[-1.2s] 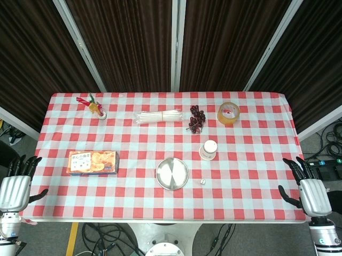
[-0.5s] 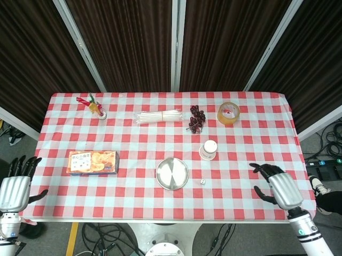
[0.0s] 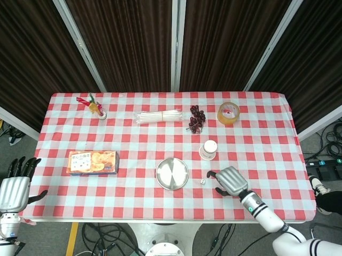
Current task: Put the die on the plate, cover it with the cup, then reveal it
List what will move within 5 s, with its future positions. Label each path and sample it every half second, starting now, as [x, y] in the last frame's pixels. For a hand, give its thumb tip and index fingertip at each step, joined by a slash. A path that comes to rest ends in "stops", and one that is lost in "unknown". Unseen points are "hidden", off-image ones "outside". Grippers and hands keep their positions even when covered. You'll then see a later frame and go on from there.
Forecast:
small white die: [203, 182] [202, 182] [198, 179] [180, 175] [174, 176] [174, 176] [174, 176] [174, 176] hidden hidden hidden
white paper cup: [208, 150] [208, 150] [208, 150] [208, 150] [208, 150] [208, 150] [207, 150] [200, 153] [175, 168] [171, 171] [171, 172]
right robot hand: [216, 188]/[208, 177] [205, 185]/[199, 177] [199, 182]/[195, 177] [182, 178]/[177, 173] [190, 169]/[183, 148] [210, 161]/[207, 134] [214, 157]/[213, 137] [203, 157]/[200, 143] [180, 172]/[172, 159] [175, 176]/[167, 163] [176, 178]/[167, 165]

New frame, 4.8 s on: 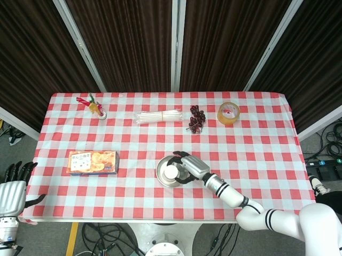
white paper cup: [171, 172] [172, 172] [170, 174] [171, 172] [172, 171] [172, 172] [172, 172] [171, 171] [185, 158] [205, 148] [208, 148]
right robot hand: [175, 178]/[167, 165] [176, 177]/[168, 164] [175, 180]/[166, 167] [176, 178]/[167, 165] [176, 177]/[168, 164] [176, 177]/[167, 165] [176, 177]/[167, 164] [175, 177]/[167, 164] [190, 162]/[183, 149] [212, 153]/[209, 133] [219, 154]/[218, 126]

